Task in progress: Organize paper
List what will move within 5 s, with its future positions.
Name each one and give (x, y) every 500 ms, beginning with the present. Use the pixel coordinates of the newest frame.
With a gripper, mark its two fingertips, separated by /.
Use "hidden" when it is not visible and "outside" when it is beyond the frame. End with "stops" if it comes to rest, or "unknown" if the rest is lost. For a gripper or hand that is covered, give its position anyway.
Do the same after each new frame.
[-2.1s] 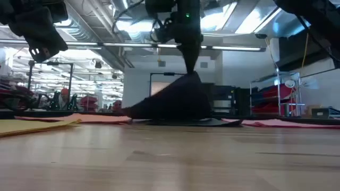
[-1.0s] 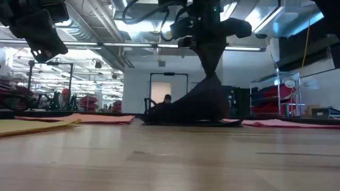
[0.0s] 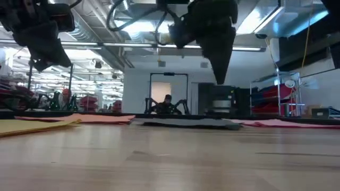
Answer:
left gripper: (70, 66)/(65, 66) (84, 54)/(80, 56) (90, 59)/(87, 60) (93, 60)/(90, 62) (93, 60)/(90, 62) (93, 60)/(90, 62) (93, 61)/(90, 63) (92, 63)/(89, 65) (91, 64)/(88, 66) stops
right gripper: (218, 84)/(222, 84) (219, 112)/(223, 112) (234, 133)/(238, 133) (237, 133)/(241, 133) (237, 120)/(241, 120) (228, 100)/(232, 100) (201, 119)/(205, 118) (198, 127)/(203, 126) (186, 123)/(190, 122) (159, 117)/(163, 117) (155, 126)/(158, 125)

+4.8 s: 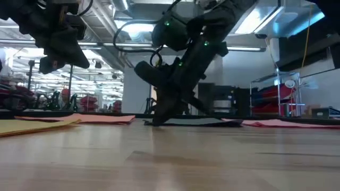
orange paper sheet: (78, 118) (78, 118) (78, 118) (78, 118) (78, 118) (78, 118) (78, 118) (78, 118) (79, 118) (77, 116) (71, 107)
left gripper: (89, 66)/(86, 68) (89, 66)/(86, 68) (89, 66)/(86, 68) (89, 66)/(86, 68) (89, 66)/(86, 68) (88, 68)/(85, 69) (85, 71)/(81, 72) (82, 74)/(78, 75) (81, 75)/(78, 76) (81, 75)/(78, 76) (105, 38)/(102, 40)
right gripper: (154, 126)/(158, 126) (156, 125)/(159, 125) (155, 124)/(158, 124) (152, 124)/(156, 124) (149, 124)/(153, 125) (143, 123)/(147, 124) (131, 120)/(135, 121) (120, 116)/(123, 117) (124, 123)/(128, 124) (120, 115)/(123, 116) (114, 94)/(117, 96)

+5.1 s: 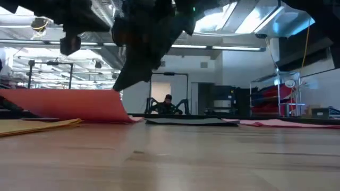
orange paper sheet: (69, 105) (115, 90) (161, 75) (226, 150) (250, 147) (255, 147) (240, 146) (208, 154) (190, 159) (183, 159) (183, 159)
left gripper: (111, 29)/(108, 31) outside outside (102, 39)/(99, 42) (98, 35)/(96, 38) (94, 32)/(91, 35) (91, 36)/(88, 38) (93, 39)/(90, 41) (92, 44)/(89, 46) (88, 50)/(85, 52) (88, 51)/(85, 53)
right gripper: (113, 90)/(116, 91) outside outside outside outside (222, 105)/(229, 100) (205, 129)/(210, 128) (191, 139)/(195, 139) (181, 142)/(186, 142) (174, 141)/(178, 141) (175, 136)/(179, 137)

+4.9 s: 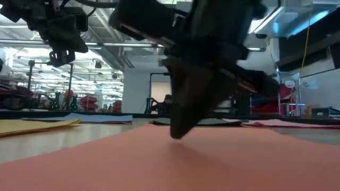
orange paper sheet: (183, 159) (183, 159) (183, 159) (179, 159) (175, 159) stops
left gripper: (88, 50)/(84, 53) (89, 51)/(86, 54) (88, 54)/(84, 55) (86, 55)/(83, 57) (86, 56)/(82, 58) (86, 55)/(83, 57) (82, 33)/(79, 36) (80, 32)/(76, 34) (80, 38)/(77, 40) (79, 45)/(75, 48) (72, 55)/(69, 57)
right gripper: (174, 138)/(178, 138) (179, 130)/(183, 130) (172, 131)/(176, 131) (157, 134)/(161, 135) (141, 128)/(145, 129) (121, 85)/(125, 86) (78, 68)/(81, 70) (66, 49)/(67, 51) (119, 70)/(121, 72) (134, 98)/(137, 100) (132, 115)/(134, 118)

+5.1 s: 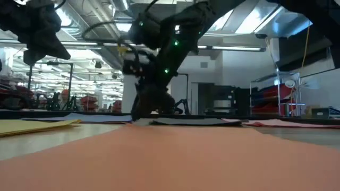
purple paper sheet: (83, 118) (83, 118) (83, 118) (84, 117) (84, 117) (84, 117) (84, 117) (90, 115) (96, 102) (99, 93) (105, 97)
orange paper sheet: (85, 120) (85, 120) (85, 120) (85, 120) (85, 120) (85, 120) (85, 120) (91, 119) (96, 109) (99, 103) (109, 107)
right gripper: (132, 118)/(134, 121) (128, 119)/(131, 124) (128, 120)/(130, 121) (129, 111)/(132, 112) (135, 113)/(139, 114) (126, 110)/(130, 111) (130, 119)/(133, 124) (137, 121)/(140, 123) (144, 98)/(147, 98) (147, 83)/(150, 83) (153, 85)/(156, 86)

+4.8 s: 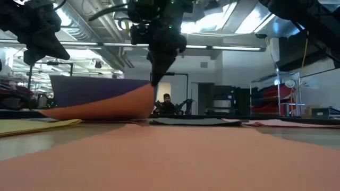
purple paper sheet: (102, 97) (109, 99) (113, 98) (128, 95) (159, 88) (193, 81) (237, 70) (275, 68) (302, 73) (313, 80) hidden
orange paper sheet: (106, 107) (114, 108) (112, 116) (110, 120) stops
left gripper: (70, 57)/(67, 59) (69, 57)/(65, 59) (74, 74)/(70, 77) (78, 83)/(75, 85) (81, 77)/(78, 80) (83, 73)/(80, 75) (82, 72)/(79, 75) (80, 71)/(76, 74) (77, 70)/(73, 73) stops
right gripper: (152, 85)/(155, 86) (156, 85)/(158, 85) (153, 85)/(156, 85) (164, 74)/(168, 74) (188, 48)/(192, 48) (195, 34)/(199, 34) outside outside outside outside outside

